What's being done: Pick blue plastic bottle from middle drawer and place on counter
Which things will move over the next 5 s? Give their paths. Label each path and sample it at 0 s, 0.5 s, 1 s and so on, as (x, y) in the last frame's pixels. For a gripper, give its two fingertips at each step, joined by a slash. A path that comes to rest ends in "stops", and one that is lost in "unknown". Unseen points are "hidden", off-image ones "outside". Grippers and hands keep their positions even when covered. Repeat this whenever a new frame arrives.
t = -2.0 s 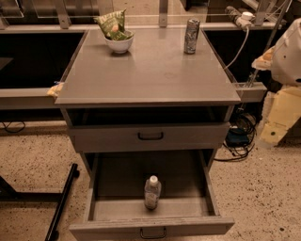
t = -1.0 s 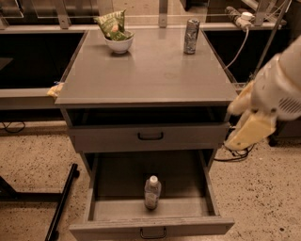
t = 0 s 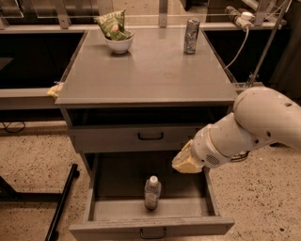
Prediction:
robot gripper with yellow fingers: (174, 167)/(173, 163) (172, 170)/(172, 167) (172, 175)/(172, 172) (170, 177)/(169, 174) (167, 180)/(167, 177) (166, 181)/(166, 178) (166, 182)/(166, 179) (163, 200)/(169, 168) (159, 207)/(165, 166) (154, 206)/(158, 168) (150, 202)/(152, 172)

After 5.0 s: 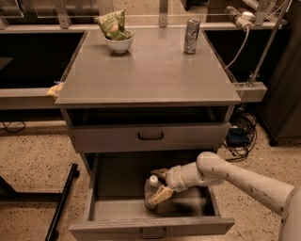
clear plastic bottle with white cap: (152, 193) (151, 191) (152, 185) (154, 178) (155, 159) (154, 135) (154, 124) (155, 117) (157, 99) (159, 83) (158, 80)
robot gripper with yellow fingers: (150, 202)/(152, 172) (149, 195)/(153, 175) (151, 189)/(155, 172) (153, 184)/(158, 165) (152, 165)/(158, 147) (150, 141)/(157, 122) (148, 129)/(156, 110) (149, 122)/(157, 104) (151, 104)/(161, 86) (152, 88)/(164, 70) (151, 86)/(162, 68)

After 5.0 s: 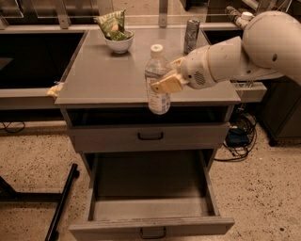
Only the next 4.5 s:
clear plastic bottle with white cap: (158, 80) (156, 66) (156, 55) (157, 58) (158, 60) (158, 64) stops
robot gripper with yellow fingers: (151, 86)/(162, 68) (149, 71)/(161, 54) (149, 59)/(160, 44) (150, 60)/(161, 47) (150, 62)/(161, 49) (150, 65)/(162, 53) (150, 66)/(162, 54) (148, 70)/(162, 52) (146, 73)/(161, 50) (145, 76)/(161, 49)

